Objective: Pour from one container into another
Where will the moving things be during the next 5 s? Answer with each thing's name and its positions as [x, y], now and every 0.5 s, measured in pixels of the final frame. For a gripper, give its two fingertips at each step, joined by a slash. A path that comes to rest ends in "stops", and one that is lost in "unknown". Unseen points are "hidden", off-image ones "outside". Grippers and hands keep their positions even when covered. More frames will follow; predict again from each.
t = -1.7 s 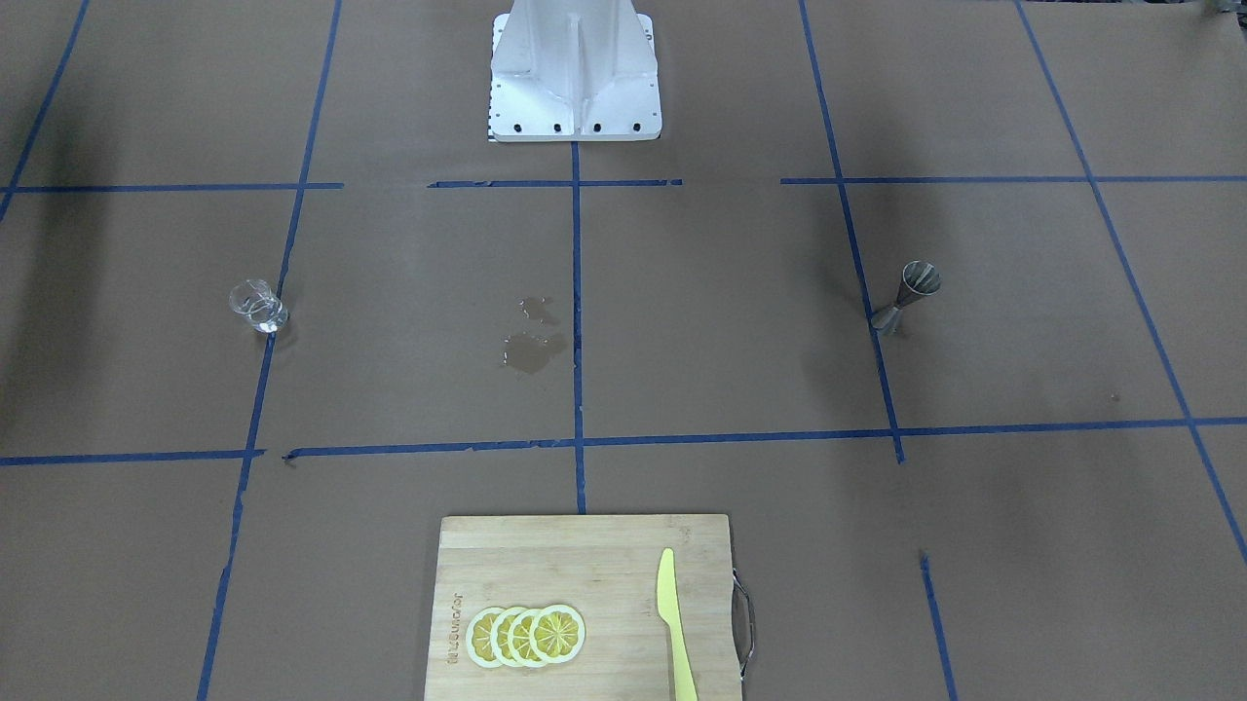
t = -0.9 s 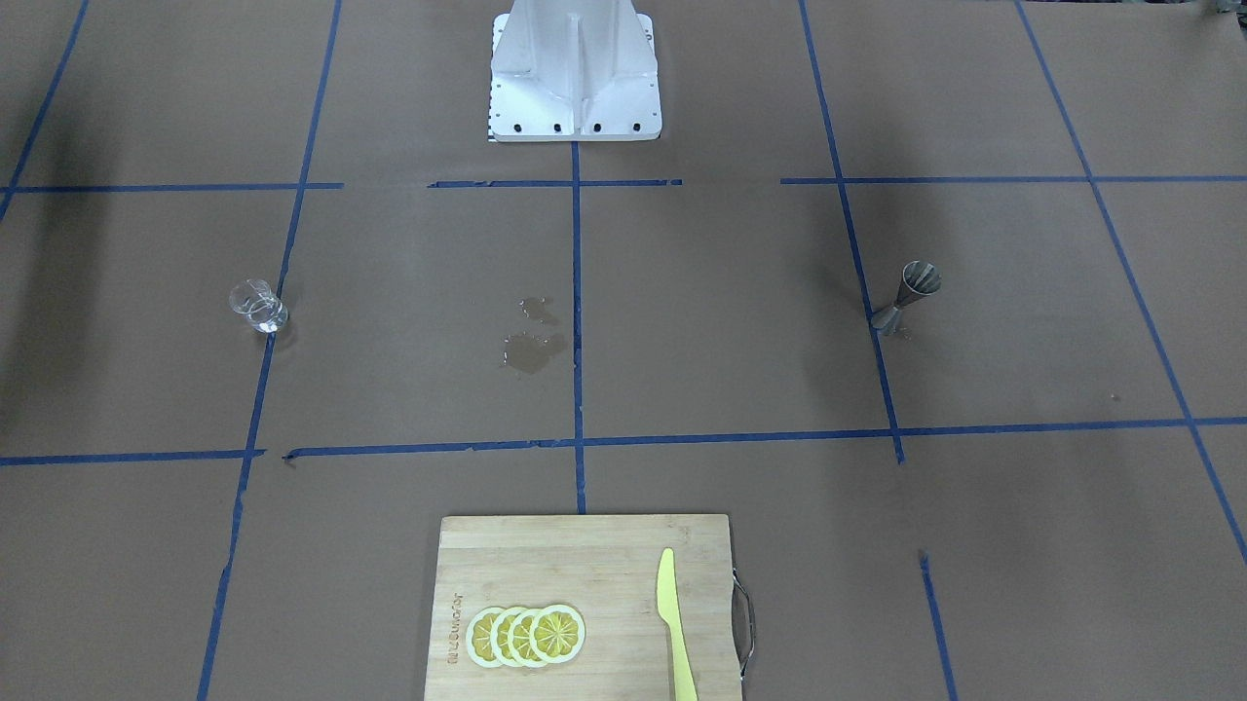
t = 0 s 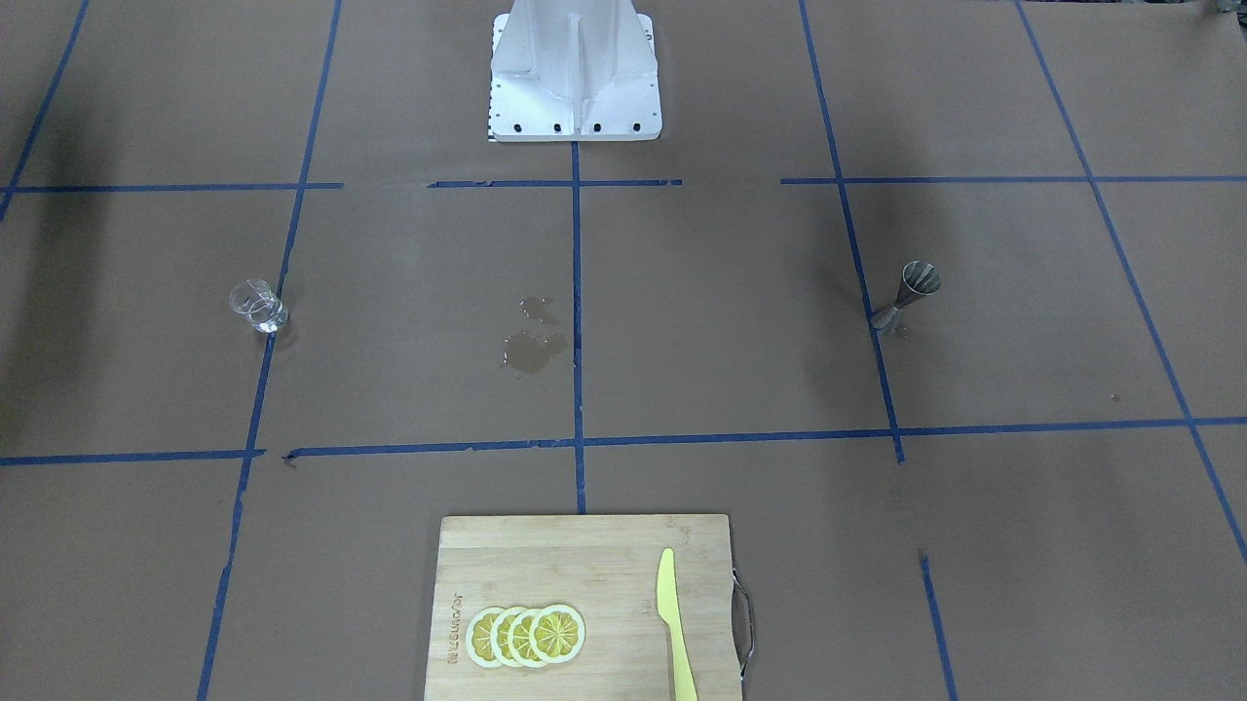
robot's left gripper: outside outside/[1245, 248] [1200, 308]/[1130, 287] [1113, 314]/[1038, 297] [1024, 264]/[955, 250] [984, 246]/[920, 241] [976, 249]/[909, 247] [962, 261]/[895, 262] [953, 272]/[886, 274] [942, 285]/[877, 288] [948, 294]/[883, 299]

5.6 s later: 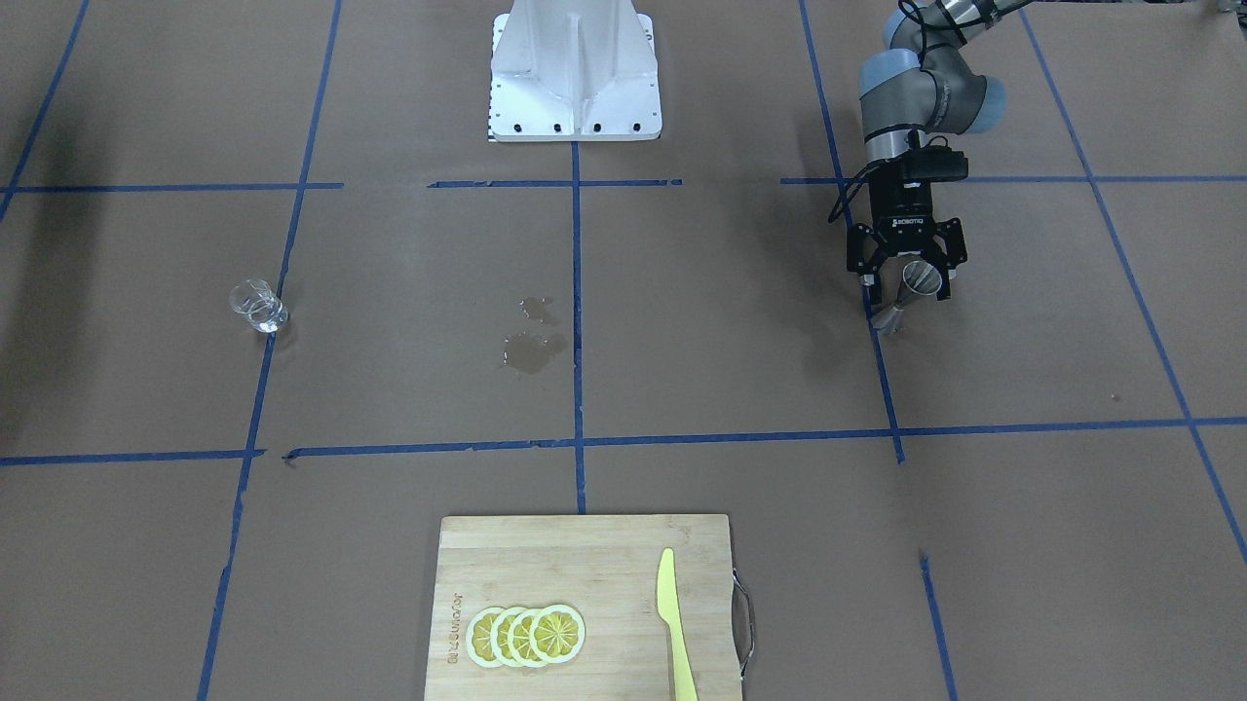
steel double-cone jigger: [906, 298] [906, 298] [909, 298] [915, 297] [921, 296] [936, 276] [921, 270] [910, 270] [899, 269] stops
robot's left gripper: [942, 301]/[879, 305] [931, 307]/[873, 310] [926, 313]/[882, 316] [925, 314]/[891, 316] [924, 313]/[910, 313] [938, 296]/[923, 294] [922, 292]/[906, 290] [912, 290]/[896, 288] [900, 289]/[884, 287] stops
robot's right gripper: outside outside outside outside outside outside outside outside [64, 278]/outside [218, 265]/[144, 275] [276, 246]/[201, 254]

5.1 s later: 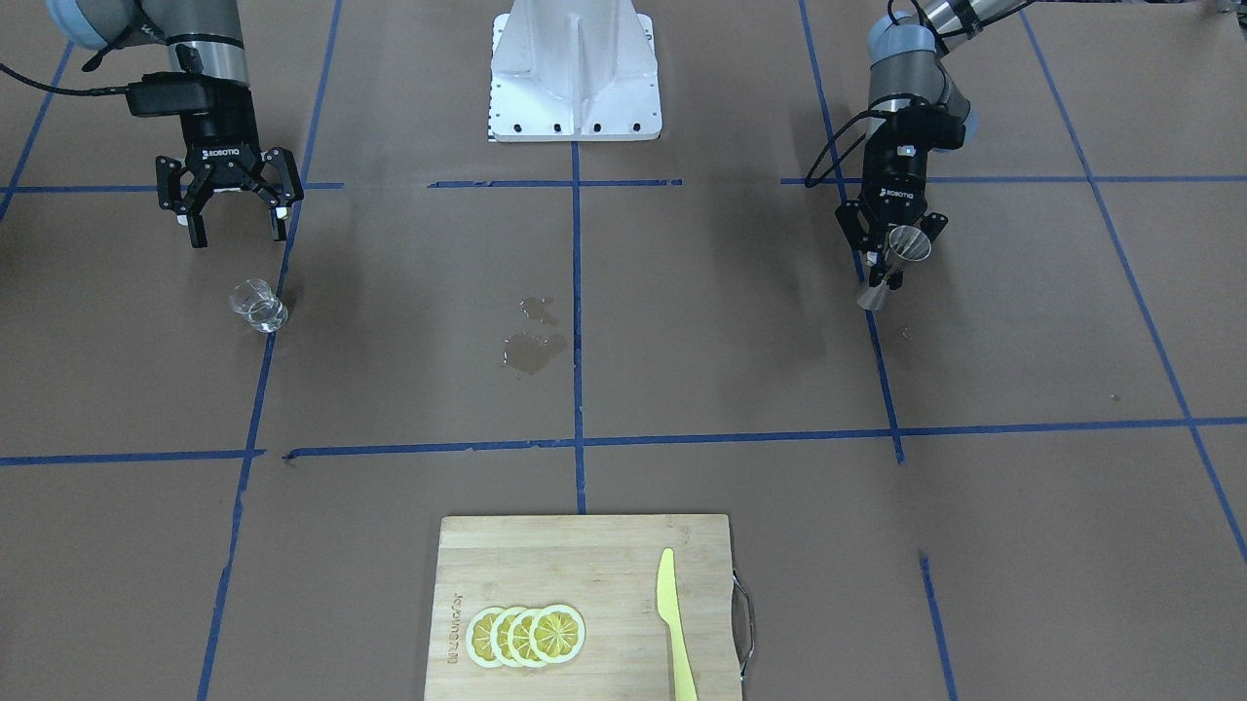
robot's right gripper: [278, 245]/[203, 252] [288, 264]/[215, 268] [304, 276]/[232, 280] [301, 287]/[230, 289] [292, 299]/[220, 299] [290, 304]/[219, 304] [296, 307]/[226, 307] [296, 313]/[226, 312] [298, 318]/[228, 317] [293, 324]/[235, 324] [286, 329]/[248, 329]

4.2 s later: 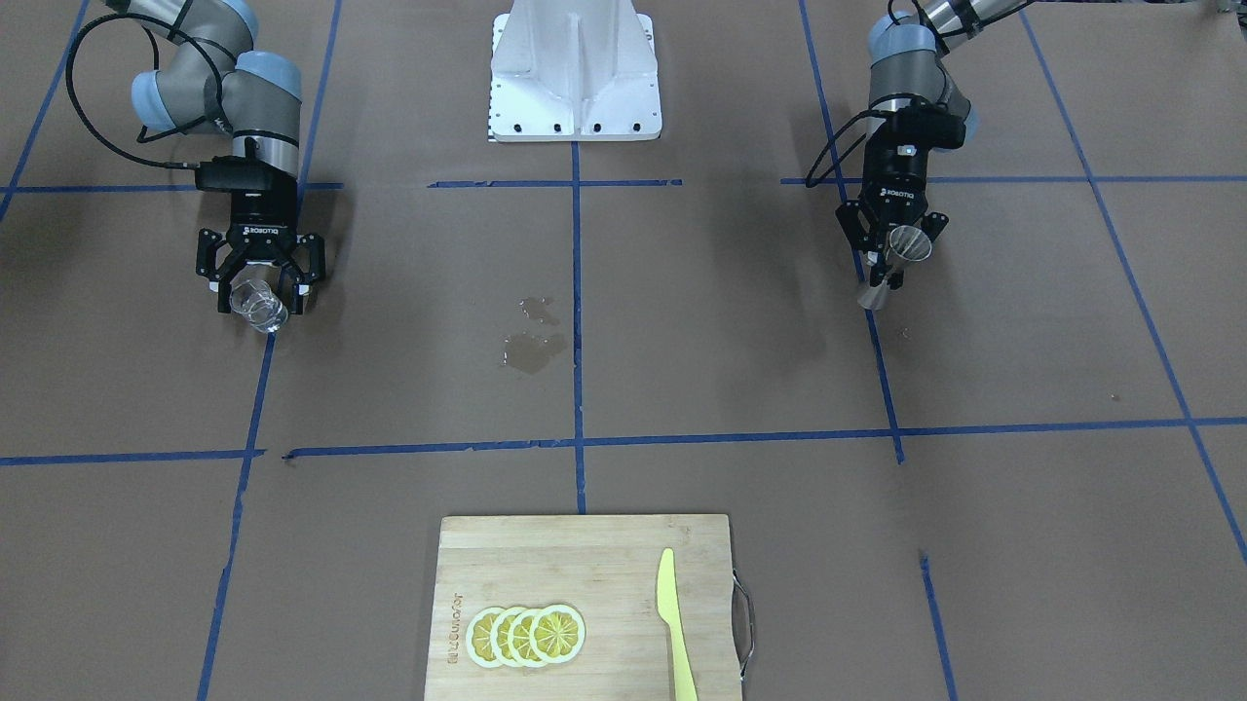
small clear glass cup: [259, 306] [264, 306] [269, 306] [275, 304] [301, 283] [357, 250] [412, 218] [452, 198] [492, 178] [508, 173] [506, 179]
steel double-cone jigger: [892, 267] [889, 266] [886, 265] [876, 264] [810, 261] [740, 255] [676, 249] [640, 250] [603, 251] [579, 249] [563, 244]
robot's left gripper: [894, 288]/[879, 286] [894, 288]/[878, 286] [894, 287]/[878, 285] [879, 286]/[863, 283] [810, 284]/[794, 280] [733, 275]/[717, 269] [674, 270]/[660, 263] [609, 269]/[597, 261] [589, 274]/[578, 265] [571, 268]/[559, 258] [555, 265]/[544, 254]
robot's right gripper: [296, 321]/[228, 320] [287, 328]/[247, 328] [286, 330]/[247, 330] [295, 329]/[255, 330] [328, 305]/[287, 309] [396, 275]/[353, 282] [448, 225]/[405, 235] [511, 188]/[467, 200] [543, 173]/[500, 184] [541, 185]/[496, 193] [540, 191]/[495, 198]

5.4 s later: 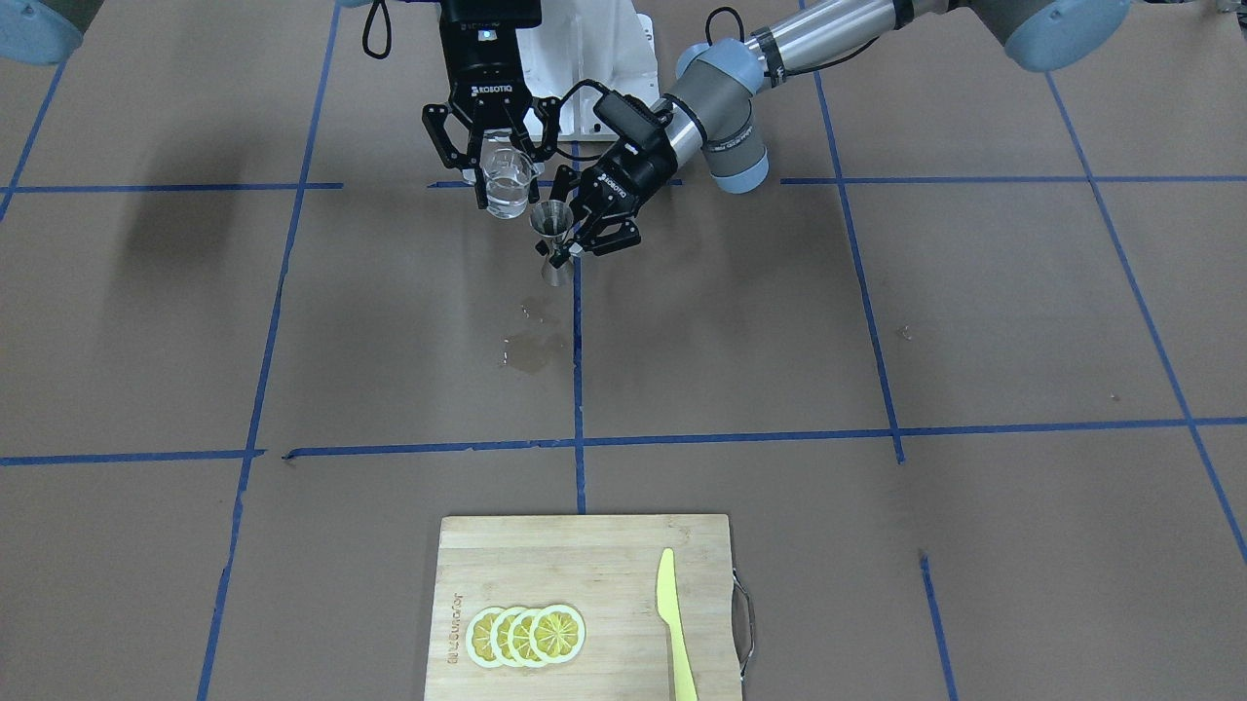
small clear glass cup: [505, 183] [504, 185] [503, 187] [499, 188] [496, 189] [493, 190] [489, 191] [487, 191] stops
robot's right gripper: [537, 196]/[491, 201] [531, 203]/[486, 205] [532, 203]/[488, 203] [527, 206]/[484, 204] [520, 208]/[479, 204] [513, 210]/[473, 203] [510, 210]/[471, 202] [507, 210]/[471, 200] [502, 211]/[469, 200] stops

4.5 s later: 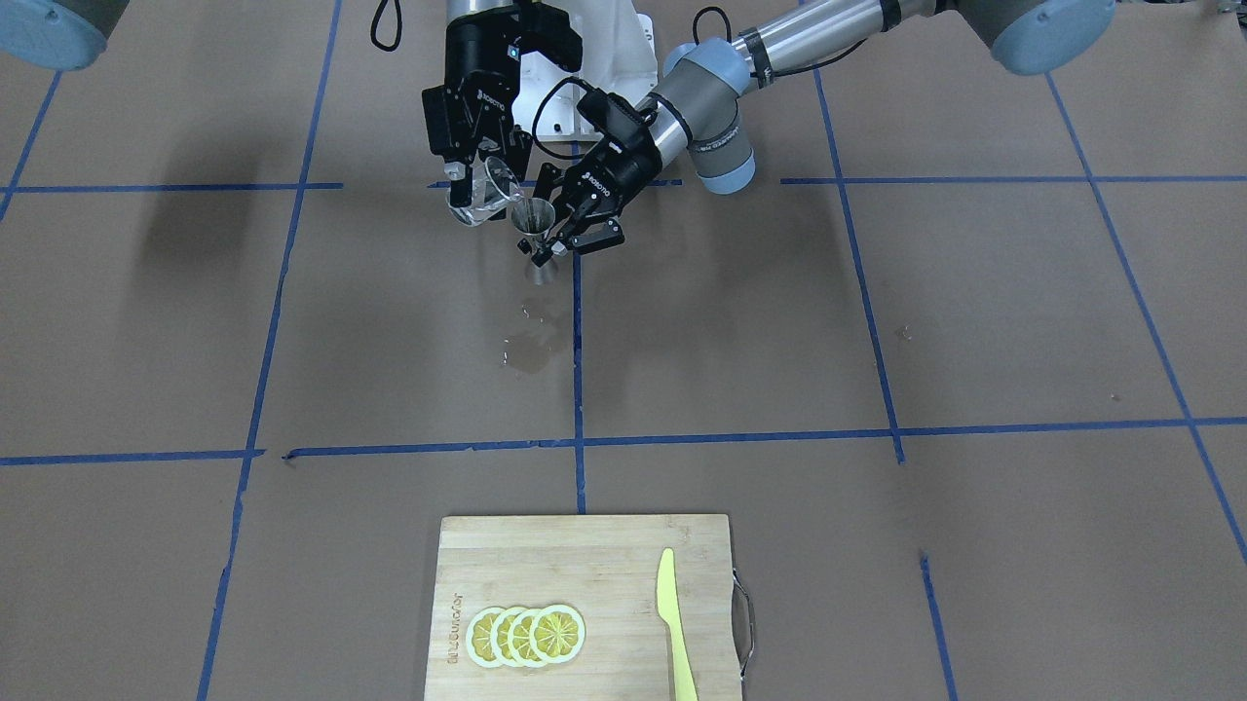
small clear glass cup: [481, 191] [479, 191] [477, 191] [477, 190] [476, 189] [476, 188] [483, 178] [480, 172] [458, 170] [435, 168] [377, 193]
steel double-cone jigger: [536, 240] [535, 240] [534, 240] [534, 240] [534, 240] [534, 240] [533, 240] [536, 242] [549, 249] [564, 255] [704, 252]
robot's left gripper: [533, 262]/[522, 252] [532, 261]/[521, 251] [531, 261]/[520, 250] [531, 261]/[520, 251] [531, 262]/[520, 251] [531, 261]/[520, 251] [529, 261]/[518, 250] [528, 260]/[517, 250] [532, 265]/[521, 254] [559, 279]/[547, 269] [646, 281]/[631, 273]
robot's right gripper: [498, 213]/[467, 200] [496, 212]/[466, 198] [492, 210]/[466, 195] [489, 210]/[465, 194] [488, 210]/[465, 194] [489, 207]/[466, 191] [496, 196]/[468, 180] [505, 187]/[471, 174] [501, 181]/[458, 172] [463, 184]/[414, 183] [365, 208]/[316, 213]

